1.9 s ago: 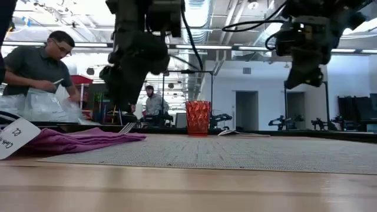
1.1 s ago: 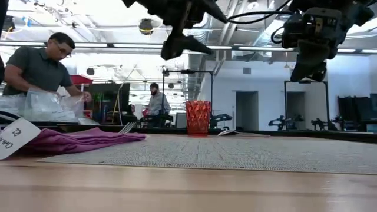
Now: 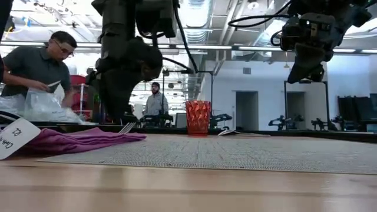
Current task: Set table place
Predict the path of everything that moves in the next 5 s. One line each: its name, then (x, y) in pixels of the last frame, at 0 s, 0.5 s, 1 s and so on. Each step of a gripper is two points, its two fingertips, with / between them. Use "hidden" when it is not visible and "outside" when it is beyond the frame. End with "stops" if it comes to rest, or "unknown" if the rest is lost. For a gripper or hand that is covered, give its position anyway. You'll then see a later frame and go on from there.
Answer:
purple cloth napkin: (70, 141) (70, 141) (72, 140) (73, 138) (72, 136) (75, 134) (76, 136) (78, 139) stops
silver fork: (99, 132) (99, 132) (99, 130) (93, 121) (91, 119) (94, 115) (98, 119) (104, 127) (108, 131) (106, 126) (104, 127)
left gripper: (116, 124)/(120, 122) (94, 137)/(100, 134) (90, 134)/(94, 132) (93, 129)/(96, 126) (90, 126)/(93, 124) (96, 123)/(98, 120) (97, 126)/(100, 124) (98, 132)/(102, 129) (100, 136)/(104, 133) (108, 131)/(114, 130) (105, 132)/(113, 130)

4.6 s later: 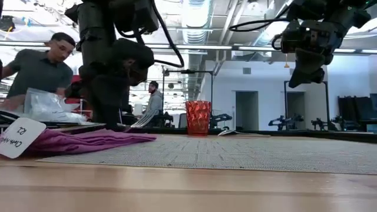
purple cloth napkin: (77, 142) (77, 142) (77, 142) (77, 142) (77, 142) (72, 142) (41, 140) stops
silver fork: (106, 125) (103, 127) (101, 130) (100, 132) (100, 132) (93, 132) (49, 132) stops
left gripper: (110, 130)/(116, 129) (104, 132)/(113, 130) (97, 134)/(110, 131) (93, 135)/(108, 132) (100, 134)/(103, 131) (82, 138)/(87, 135) (35, 136)/(39, 134) (43, 129)/(46, 126) (100, 97)/(92, 94) (139, 91)/(110, 92) (161, 88)/(120, 91)
right gripper: (291, 87)/(319, 83) (290, 88)/(319, 83) (290, 89)/(319, 83) (290, 90)/(319, 84) (293, 91)/(320, 84) (293, 91)/(320, 84) (291, 92)/(321, 85) (289, 92)/(320, 84) (285, 89)/(316, 83) (268, 88)/(302, 85) (255, 95)/(286, 93)

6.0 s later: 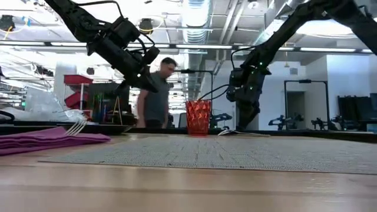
grey woven placemat: (225, 154) (225, 154) (225, 154) (223, 155) (221, 156) (221, 157) (221, 157) (221, 157) (219, 157) (213, 158) (212, 159)
silver spoon: (242, 133) (242, 133) (247, 134) (260, 134) (274, 124) (283, 118) (283, 125) (280, 135) (275, 141) (268, 141) (267, 142)
silver table knife: (247, 135) (247, 135) (250, 136) (261, 137) (266, 138) (266, 138) (267, 138) (267, 138) (276, 139) (296, 140) (312, 142)
left gripper: (158, 92)/(117, 92) (158, 93)/(116, 94) (157, 94)/(115, 94) (156, 94)/(114, 95) (156, 94)/(114, 95) (157, 96)/(115, 96) (161, 108)/(127, 106) (165, 123)/(143, 118) (165, 133)/(153, 127) (161, 137)/(156, 134) (161, 138)/(158, 135)
right gripper: (239, 131)/(246, 126) (240, 133)/(245, 130) (244, 135)/(249, 133) (255, 136)/(259, 134) (268, 127)/(271, 125) (275, 120)/(278, 117) (269, 121)/(280, 116) (262, 125)/(281, 116) (267, 121)/(287, 111) (291, 106)/(301, 100) (307, 109)/(314, 104)

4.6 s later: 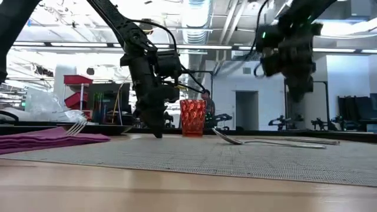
grey woven placemat: (212, 158) (213, 159) (213, 161) (213, 161) (209, 167) (221, 158) (231, 158) (242, 150) (206, 162) (247, 154) (247, 154)
silver spoon: (266, 141) (267, 142) (268, 142) (269, 142) (274, 143) hidden hidden hidden (306, 143) (287, 140) (287, 140)
silver table knife: (300, 141) (315, 142) (330, 144) (336, 144) (342, 145) hidden hidden hidden (350, 145) (345, 144) (345, 144)
left gripper: (160, 138)/(157, 135) (162, 138)/(158, 135) (164, 138)/(160, 135) (164, 138)/(161, 136) (147, 130)/(144, 125) (199, 153)/(154, 137) (212, 153)/(164, 137) (222, 143)/(184, 128) (239, 140)/(227, 130) (214, 144)/(213, 142) (231, 140)/(228, 138)
right gripper: (296, 102)/(304, 98) (309, 110)/(316, 106) (323, 118)/(329, 114) (348, 134)/(353, 131) (376, 145)/(376, 142) (375, 127)/(376, 124) (376, 128)/(376, 125) (376, 125)/(376, 122) (353, 144)/(361, 141) (342, 143)/(349, 141) (333, 137)/(340, 134)

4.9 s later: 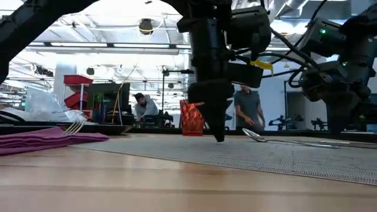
grey woven placemat: (247, 154) (247, 154) (243, 156) (254, 151) (251, 151) (248, 151) (246, 151) (244, 152) (246, 152) (248, 152) (254, 150)
silver spoon: (287, 140) (287, 140) (289, 141) (291, 140) (295, 140) (299, 140) (316, 142) (361, 144) (369, 145) (371, 145) (362, 142)
silver table knife: (345, 144) (345, 144) (345, 145) (342, 143) (340, 143) (339, 143) (339, 143) (337, 143) (337, 143) (338, 143) (345, 143)
left gripper: (220, 142)/(219, 140) (260, 135)/(254, 132) (228, 144)/(224, 140) (237, 142)/(232, 140) (225, 143)/(222, 140) (212, 143)/(210, 141) (214, 144)/(212, 142) (218, 145)/(215, 142) (221, 145)/(217, 142) (223, 145)/(219, 142) (225, 145)/(222, 142)
right gripper: (333, 137)/(340, 134) (332, 137)/(339, 134) (350, 141)/(357, 139) (360, 133)/(368, 130) (327, 132)/(353, 130) (291, 132)/(338, 131) (295, 139)/(320, 135) (358, 143)/(365, 140) (374, 142)/(376, 139) (375, 141)/(376, 138) (356, 135)/(361, 132)

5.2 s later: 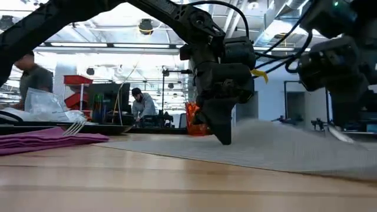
grey woven placemat: (259, 148) (256, 153) (256, 153) (255, 153) (254, 154) (253, 154) (253, 154) (254, 154) (259, 154) (265, 155) (265, 155)
silver spoon: (353, 140) (371, 146) (371, 146) (371, 146) (370, 146) (370, 147) hidden hidden (372, 143) (339, 145) (332, 144)
silver table knife: (350, 143) (356, 147) (356, 147) (356, 147) (355, 147) (355, 147) (353, 147) (350, 148) (339, 149) (288, 145) (282, 145)
left gripper: (227, 145)/(223, 142) (227, 145)/(223, 142) (227, 145)/(223, 142) (226, 145)/(222, 142) (224, 145)/(221, 142) (223, 145)/(219, 142) (223, 145)/(219, 142) (219, 144)/(216, 142) (203, 143)/(201, 140) (185, 134)/(185, 132) (187, 118)/(187, 116)
right gripper: (340, 130)/(348, 126) (346, 131)/(353, 128) (346, 131)/(353, 128) (351, 137)/(359, 134) (357, 143)/(365, 140) (362, 150)/(371, 145) (370, 140)/(374, 137) (376, 133)/(376, 130) (376, 134)/(376, 131) (376, 129)/(376, 126) (376, 131)/(376, 128)

